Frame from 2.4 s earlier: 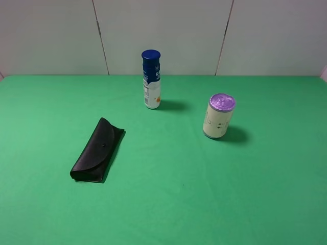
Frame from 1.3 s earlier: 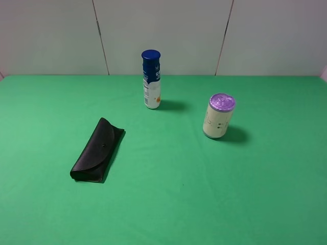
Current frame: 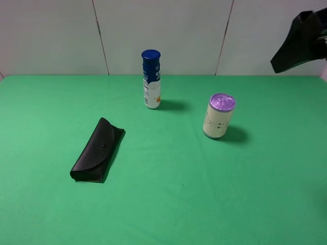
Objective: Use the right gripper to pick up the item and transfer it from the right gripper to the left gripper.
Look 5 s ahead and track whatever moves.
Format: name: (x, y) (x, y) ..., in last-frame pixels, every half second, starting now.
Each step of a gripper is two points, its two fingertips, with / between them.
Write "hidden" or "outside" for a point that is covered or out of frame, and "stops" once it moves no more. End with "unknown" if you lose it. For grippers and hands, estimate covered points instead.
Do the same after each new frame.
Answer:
purple bag roll with cream label: (219, 116) (219, 116) (219, 116) (219, 116) (219, 116) (219, 116) (219, 116) (221, 112) (225, 106) (231, 83) (231, 72)
right gripper: (275, 72)/(326, 61) (237, 80)/(280, 71) (213, 92)/(250, 84) (206, 104)/(241, 95) (204, 111)/(238, 102) (202, 119)/(235, 109) (206, 122)/(232, 112) (211, 117)/(234, 108) (215, 110)/(239, 101) (219, 88)/(246, 78) (218, 77)/(247, 66)

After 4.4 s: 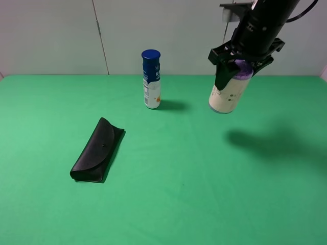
purple bag roll with cream label: (231, 85) (231, 74) (194, 84) (172, 91) (161, 84) (157, 79) (148, 85) (139, 88) (137, 88) stops
left gripper: outside outside outside outside outside (22, 128)/(0, 94) (62, 128)/(37, 93) (111, 130)/(84, 93) (133, 128)/(105, 92) (145, 124)/(116, 89) (147, 122)/(120, 88)
right gripper: (220, 90)/(246, 80) (218, 79)/(247, 69) (182, 93)/(209, 79) (160, 104)/(187, 86) (149, 97)/(177, 79) (146, 92)/(173, 74) (137, 98)/(164, 79) (128, 101)/(155, 82) (126, 101)/(153, 82) (126, 101)/(153, 82) (125, 102)/(154, 79)

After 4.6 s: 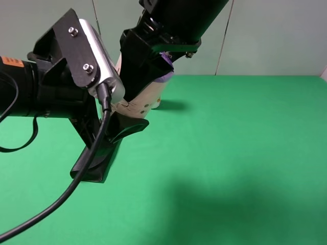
purple bag roll with cream label: (137, 88) (137, 85) (136, 82) (136, 80) (136, 79) (136, 78) (136, 79) (136, 80) (136, 81) (136, 84) (137, 88)
left gripper: (148, 124)/(120, 88) (147, 121)/(120, 88) (145, 119)/(121, 88) (144, 117)/(121, 88) (144, 116)/(121, 87) (144, 115)/(121, 86) (144, 115)/(121, 87) (144, 117)/(121, 88) (144, 117)/(121, 89) (144, 120)/(121, 91) (144, 125)/(121, 96)
right gripper: (126, 101)/(153, 82) (124, 103)/(155, 78) (122, 104)/(156, 74) (131, 106)/(165, 72) (156, 103)/(185, 67) (177, 94)/(206, 56) (210, 100)/(236, 57) (286, 162)/(305, 104) (326, 221)/(326, 158) (320, 227)/(326, 164) (319, 227)/(326, 164)

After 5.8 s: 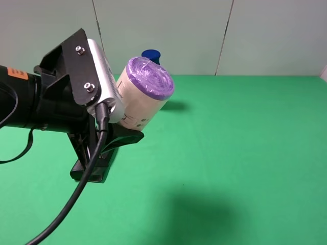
purple bag roll with cream label: (138, 99) (123, 90) (77, 77) (41, 87) (38, 98) (55, 95) (61, 108) (62, 113) (65, 114) stops
left gripper: (144, 136)/(121, 106) (132, 127)/(105, 101) (89, 111)/(57, 92) (54, 114)/(21, 101) (51, 122)/(19, 112) (65, 115)/(36, 108) (68, 128)/(42, 120) (69, 132)/(43, 123) (72, 133)/(42, 125) (71, 122)/(38, 115) (64, 99)/(29, 94)

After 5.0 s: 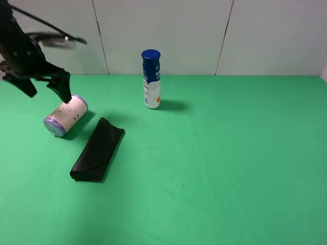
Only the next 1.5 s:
left gripper: (67, 103)/(32, 97) (29, 64)/(0, 58) outside outside

